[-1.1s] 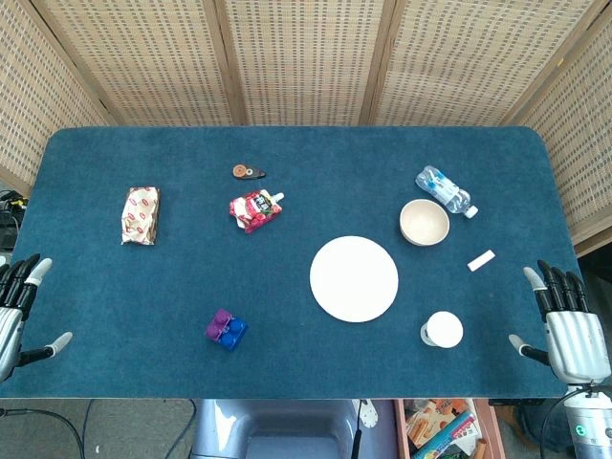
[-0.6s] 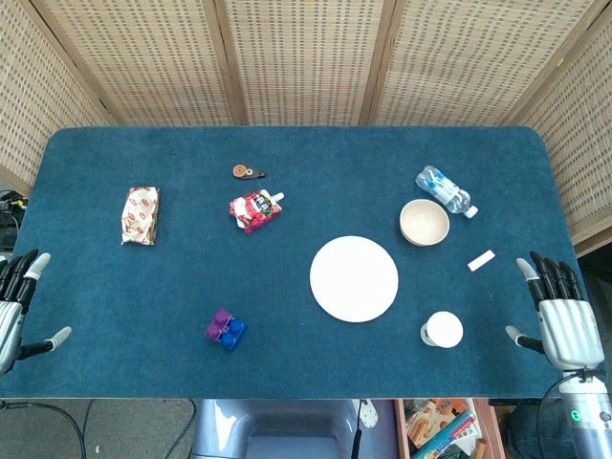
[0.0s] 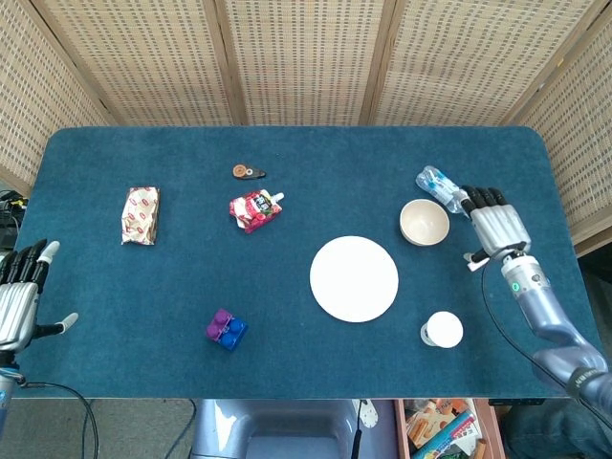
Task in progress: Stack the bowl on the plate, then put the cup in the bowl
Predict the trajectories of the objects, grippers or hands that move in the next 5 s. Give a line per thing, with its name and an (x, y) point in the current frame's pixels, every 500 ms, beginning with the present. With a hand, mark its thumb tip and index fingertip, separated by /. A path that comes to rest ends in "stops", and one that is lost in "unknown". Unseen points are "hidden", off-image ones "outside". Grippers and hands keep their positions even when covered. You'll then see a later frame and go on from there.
beige bowl: (425, 223) (425, 223) (421, 221) (404, 224) (368, 247) (346, 269) (356, 273) stops
left robot hand: (76, 316)/(57, 243) (77, 307)/(59, 236) (77, 307)/(59, 236) (77, 307)/(59, 236) (77, 309)/(59, 237) (76, 309)/(55, 237) (76, 310)/(56, 238) (79, 312)/(60, 239) (81, 312)/(63, 240) stops
right robot hand: (466, 255)/(455, 194) (429, 255)/(423, 211) (424, 246)/(419, 218) (414, 247)/(410, 225) (389, 268)/(379, 249) (368, 285)/(354, 269) (386, 295)/(352, 256) (403, 298)/(368, 257) (449, 329)/(427, 296) (468, 341)/(457, 320) (460, 349)/(450, 327)

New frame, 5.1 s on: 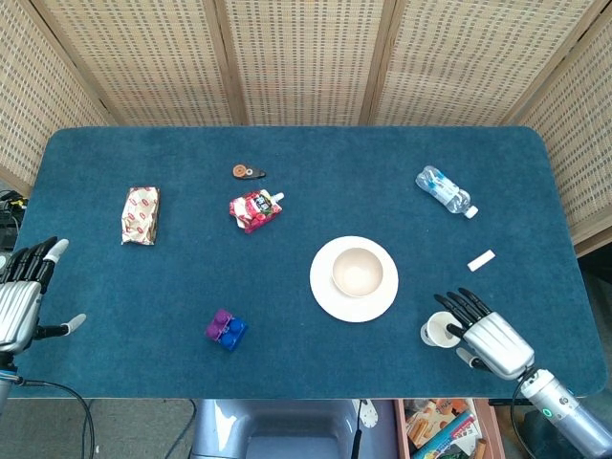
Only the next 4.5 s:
white paper cup: (442, 330) (442, 330) (433, 333) (420, 311) (383, 278) (359, 262) (358, 266) stops
right robot hand: (458, 351)/(448, 328) (451, 350)/(441, 328) (446, 349)/(436, 331) (434, 328)/(427, 309) (397, 293)/(389, 273) (373, 277)/(363, 256) (371, 281)/(361, 261) (371, 283)/(360, 264) (372, 283)/(359, 264) (382, 284)/(355, 251)

